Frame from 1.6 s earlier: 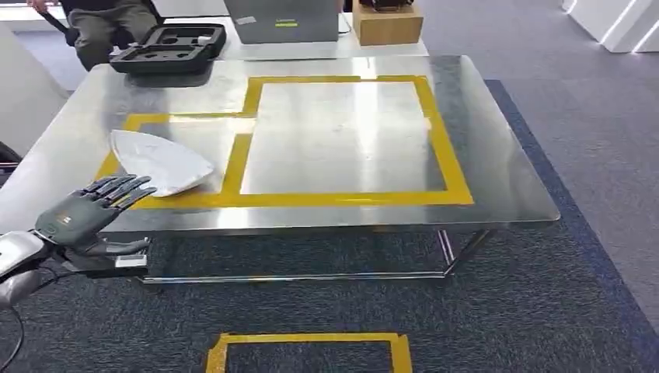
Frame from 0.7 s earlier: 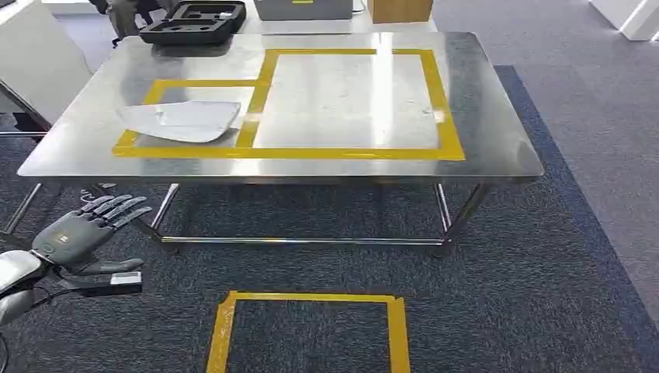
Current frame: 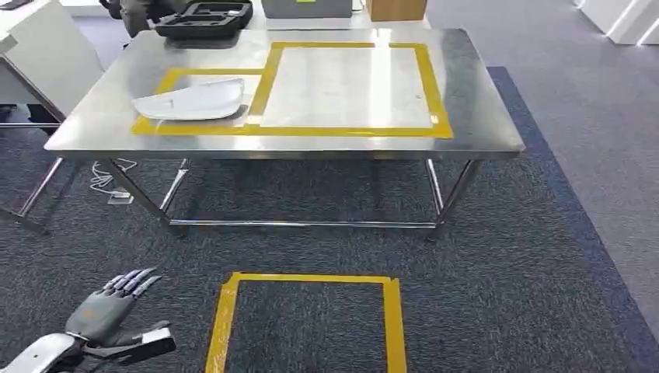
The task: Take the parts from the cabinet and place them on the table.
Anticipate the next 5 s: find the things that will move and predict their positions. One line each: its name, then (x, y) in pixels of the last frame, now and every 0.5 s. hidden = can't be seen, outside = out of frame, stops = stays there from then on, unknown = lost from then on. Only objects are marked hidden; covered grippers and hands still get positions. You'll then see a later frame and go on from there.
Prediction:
white curved plastic part: (192, 100) (200, 86) (209, 73) (230, 54) (231, 35) (225, 26) (229, 27) (229, 22) (231, 19) (261, 20) (318, 8)

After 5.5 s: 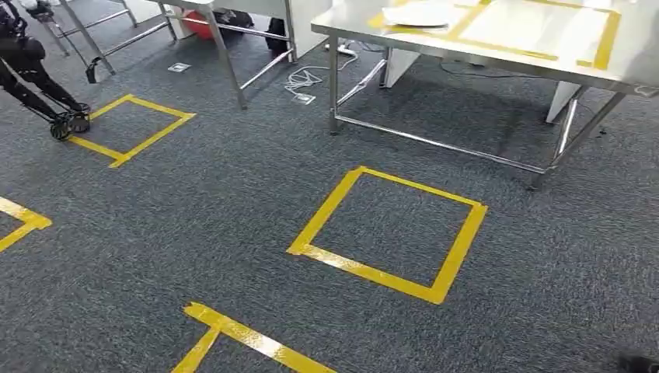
white curved plastic part: (417, 13) (514, 27) (604, 42) (653, 52) hidden hidden hidden hidden hidden hidden hidden

